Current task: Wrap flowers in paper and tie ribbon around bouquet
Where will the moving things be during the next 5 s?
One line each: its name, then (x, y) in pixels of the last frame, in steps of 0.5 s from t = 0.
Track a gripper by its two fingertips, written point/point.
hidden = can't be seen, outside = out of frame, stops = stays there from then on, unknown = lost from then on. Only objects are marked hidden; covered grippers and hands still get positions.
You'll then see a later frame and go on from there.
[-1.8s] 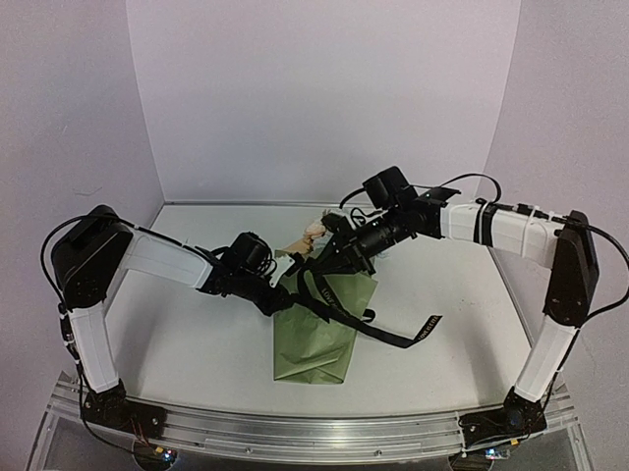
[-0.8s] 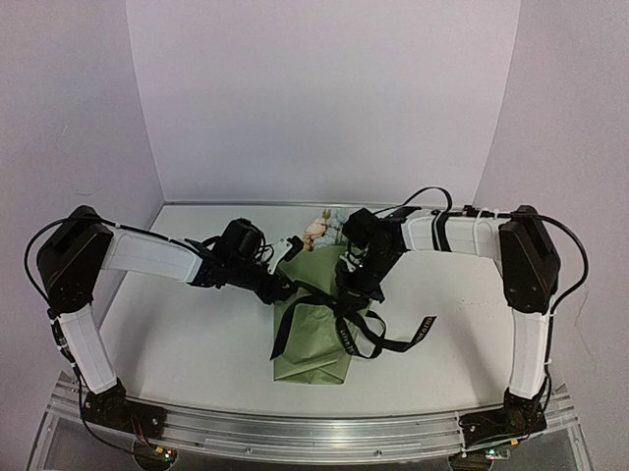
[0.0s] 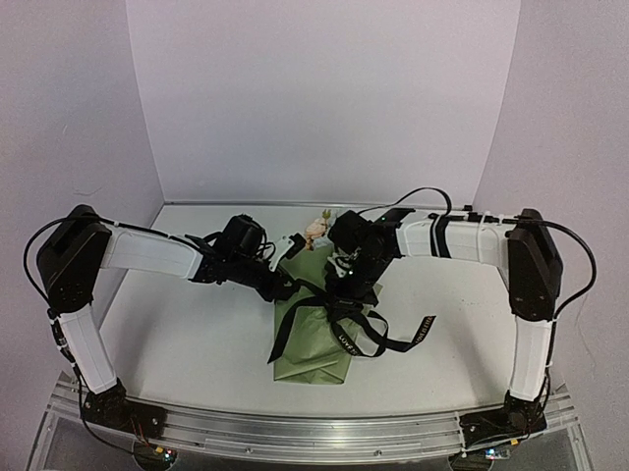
black printed ribbon: (346, 323) (344, 318) (346, 318) (346, 318) (348, 320) (348, 320) (348, 320) (348, 320) (349, 317) stops
left gripper: (300, 285)/(297, 288) (298, 284)/(293, 297) (297, 297)/(289, 309) (303, 302)/(298, 312) (307, 311)/(303, 315) (307, 311)/(303, 315) (306, 310)/(302, 314) (305, 308)/(301, 312) (304, 304)/(300, 308) (302, 295)/(297, 300) (303, 296)/(298, 300)
right gripper: (328, 310)/(334, 313) (322, 297)/(328, 300) (336, 291)/(342, 293) (335, 292)/(341, 294) (332, 291)/(338, 294) (328, 288)/(334, 291) (327, 288)/(334, 291) (328, 289)/(335, 292) (333, 287)/(340, 289) (346, 278)/(352, 280) (334, 281)/(340, 283)

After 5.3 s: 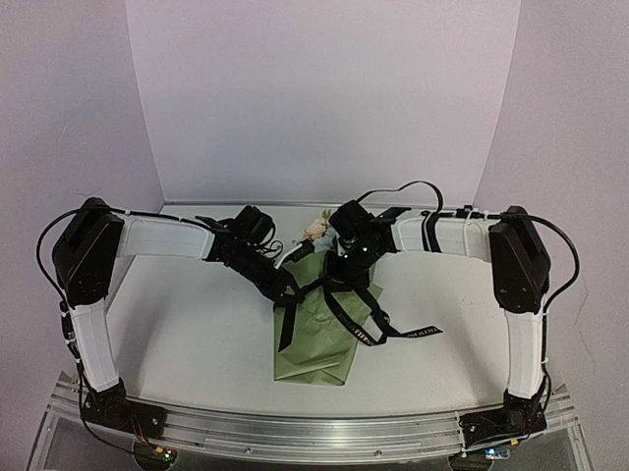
black printed ribbon: (346, 314) (346, 314) (346, 314) (346, 314) (346, 314) (346, 313) (344, 312) (335, 308) stops
left gripper: (304, 296)/(299, 301) (307, 299)/(302, 305) (310, 288)/(302, 297) (291, 272)/(284, 277) (300, 289)/(285, 302) (301, 292)/(290, 302) (298, 290)/(293, 295) (284, 272)/(280, 277) (277, 268)/(273, 273) (274, 268)/(270, 273) (267, 263)/(263, 269)
right gripper: (325, 283)/(331, 285) (325, 283)/(331, 285) (325, 284)/(331, 286) (325, 284)/(331, 286) (325, 284)/(331, 286) (326, 282)/(332, 284) (329, 282)/(336, 286) (348, 298)/(360, 305) (374, 321)/(389, 337) (374, 322)/(388, 340) (383, 321)/(392, 333)

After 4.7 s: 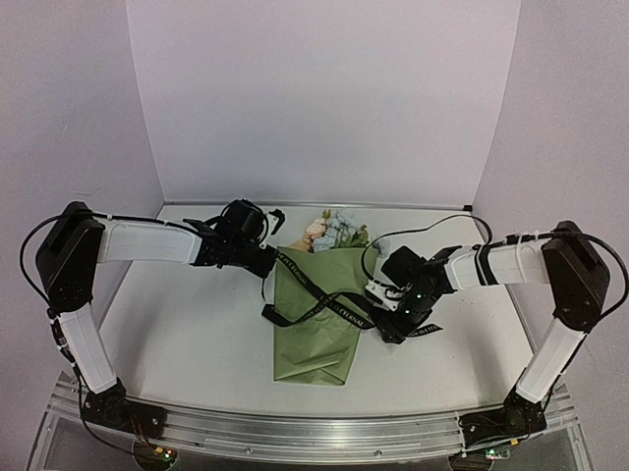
black printed ribbon: (333, 305) (335, 303) (329, 288) (328, 290) (326, 297) (326, 301) stops
left gripper: (272, 268)/(268, 273) (262, 259)/(258, 265) (248, 266)/(244, 271) (232, 275)/(228, 280) (207, 281)/(202, 285) (201, 282)/(196, 286) (221, 277)/(215, 284) (245, 284)/(241, 294) (265, 296)/(265, 309) (269, 294)/(265, 304) (272, 292)/(264, 299)
right gripper: (374, 323)/(388, 341) (390, 319)/(395, 325) (399, 287)/(404, 290) (414, 291)/(420, 294) (430, 308)/(436, 310) (429, 316)/(435, 318) (421, 324)/(434, 324) (407, 319)/(424, 320) (393, 309)/(409, 310) (377, 321)/(396, 327) (363, 331)/(384, 340)

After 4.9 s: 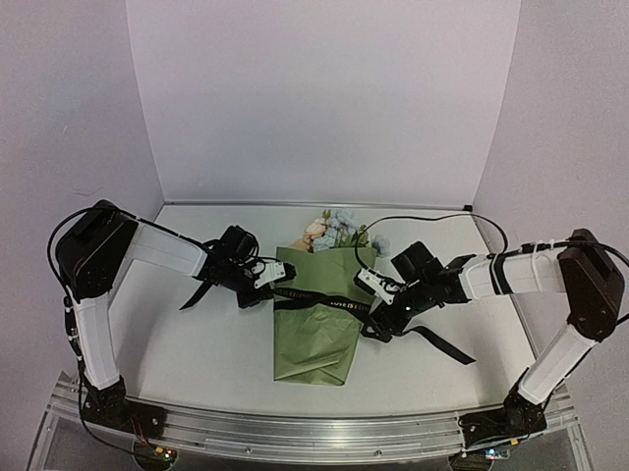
flower bouquet in green paper: (323, 297) (323, 297) (323, 297) (323, 297) (325, 291) (329, 289) (330, 292) (329, 295) (327, 301) (332, 305) (335, 306)
black printed ribbon: (328, 304) (330, 305) (331, 306) (333, 306) (338, 309) (343, 313) (344, 316) (345, 318) (344, 324) (338, 328) (332, 329)
left gripper: (272, 291)/(264, 299) (270, 294)/(264, 301) (268, 297)/(263, 302) (258, 300)/(254, 305) (223, 300)/(219, 305) (197, 298)/(193, 303) (190, 298)/(186, 303) (184, 295)/(181, 300) (179, 301)/(175, 306) (185, 294)/(180, 302) (213, 274)/(204, 284)
right gripper: (363, 332)/(384, 341) (368, 324)/(384, 331) (374, 316)/(384, 321) (383, 311)/(389, 315) (413, 315)/(419, 318) (442, 321)/(447, 325) (452, 325)/(457, 329) (457, 331)/(462, 335) (456, 339)/(461, 342) (459, 345)/(469, 346) (451, 353)/(471, 353)

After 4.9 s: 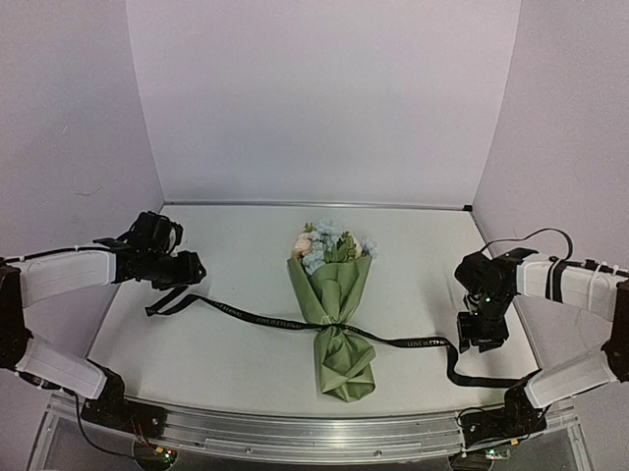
black printed ribbon: (332, 329) (332, 329) (331, 329) (330, 329) (330, 329) (330, 329) (330, 329) (328, 327) (333, 328) (339, 330) (345, 331)
left gripper: (206, 272)/(199, 282) (238, 285)/(227, 295) (255, 299)/(241, 308) (243, 306)/(226, 315) (227, 303)/(211, 312) (223, 301)/(212, 308) (219, 298)/(213, 303) (232, 286)/(227, 290) (241, 278)/(236, 282) (248, 271)/(245, 275) (256, 263)/(253, 268)
right gripper: (461, 351)/(482, 351) (411, 361)/(428, 360) (372, 367)/(389, 365) (370, 362)/(389, 361) (388, 355)/(409, 354) (398, 354)/(420, 354) (408, 353)/(430, 354) (408, 353)/(430, 354) (369, 335)/(388, 340) (324, 314)/(340, 323) (279, 293)/(291, 306)

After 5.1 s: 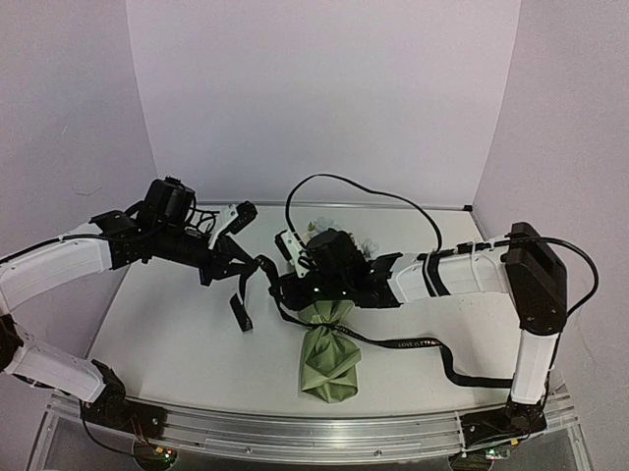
black printed ribbon: (346, 332) (348, 332) (354, 338) (359, 339) (360, 339) (360, 339) (360, 339) (343, 331) (335, 326) (330, 327) (326, 329)
left gripper: (258, 262)/(255, 267) (271, 285)/(267, 290) (308, 308)/(303, 313) (326, 316)/(321, 321) (329, 321)/(324, 326) (329, 322)/(324, 327) (330, 323)/(325, 328) (332, 323)/(327, 328) (332, 325)/(327, 333) (330, 299)/(331, 315) (331, 274)/(337, 296)
right gripper: (270, 288)/(281, 302) (314, 303)/(322, 320) (347, 326)/(355, 334) (366, 337)/(379, 350) (386, 344)/(401, 363) (406, 344)/(417, 358) (426, 344)/(433, 352) (390, 291)/(394, 297) (362, 275)/(367, 280) (352, 277)/(357, 282) (345, 281)/(350, 286)

